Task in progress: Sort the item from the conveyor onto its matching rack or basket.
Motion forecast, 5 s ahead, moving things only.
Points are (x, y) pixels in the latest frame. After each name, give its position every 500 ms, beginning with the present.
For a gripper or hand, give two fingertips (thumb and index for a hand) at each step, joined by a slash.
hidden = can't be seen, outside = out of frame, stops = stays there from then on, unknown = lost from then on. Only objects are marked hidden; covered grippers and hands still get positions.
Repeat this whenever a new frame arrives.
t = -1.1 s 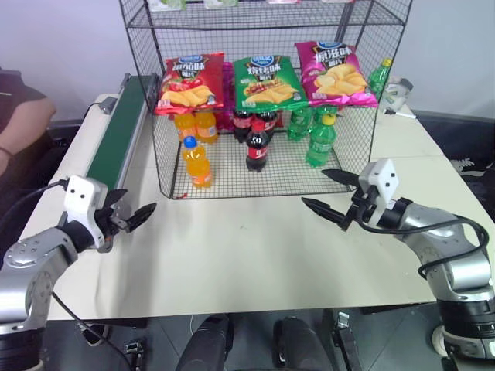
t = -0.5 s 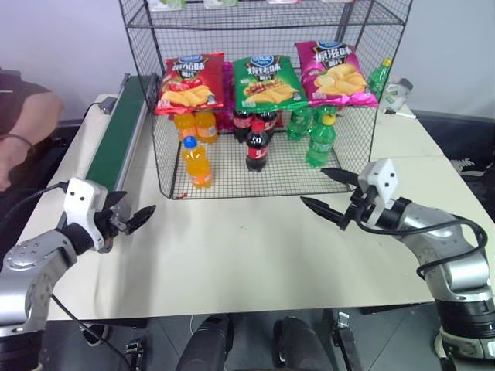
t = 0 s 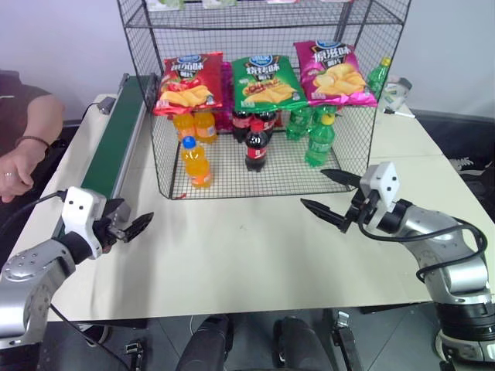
orange soda bottle with blue cap: (197, 163) (183, 158) (165, 152) (125, 111) (118, 76) (114, 89) (110, 102) (103, 116) (95, 131) (84, 152) (73, 172)
left gripper: (125, 199)/(154, 213) (123, 196)/(152, 209) (120, 192)/(150, 205) (108, 189)/(141, 199) (82, 184)/(120, 187) (64, 183)/(104, 183) (49, 182)/(90, 179) (49, 181)/(91, 178) (49, 180)/(91, 176) stops
right gripper: (300, 199)/(320, 171) (300, 194)/(321, 166) (299, 186)/(323, 161) (295, 180)/(320, 156) (288, 181)/(313, 158) (277, 184)/(301, 161) (267, 190)/(291, 166) (267, 192)/(289, 168) (265, 192)/(288, 168) (261, 196)/(284, 171) (256, 201)/(277, 175)
human left hand: (32, 184)/(9, 201) (69, 156)/(68, 162) (108, 137)/(119, 134) (87, 87)/(109, 78) (99, 57)/(113, 53) (85, 61)/(115, 56) outside outside outside outside outside

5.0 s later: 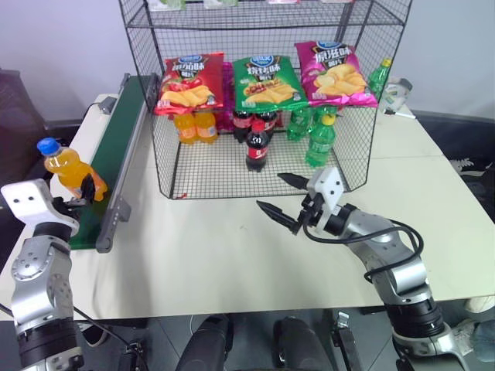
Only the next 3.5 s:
orange soda bottle with blue cap: (73, 172) (67, 187) (130, 170) (183, 156) (200, 155) (200, 160) (198, 162) (197, 163)
left gripper: (49, 180)/(89, 174) (48, 177)/(82, 172) (113, 158)/(146, 157) (168, 145)/(198, 146) (186, 145)/(210, 143) (178, 150)/(205, 153) (165, 153)/(195, 163) (144, 170)/(174, 184)
right gripper: (256, 201)/(277, 175) (256, 201)/(276, 175) (257, 198)/(278, 171) (261, 195)/(283, 167) (268, 192)/(290, 165) (268, 192)/(291, 165) (270, 193)/(291, 165) (280, 194)/(302, 165)

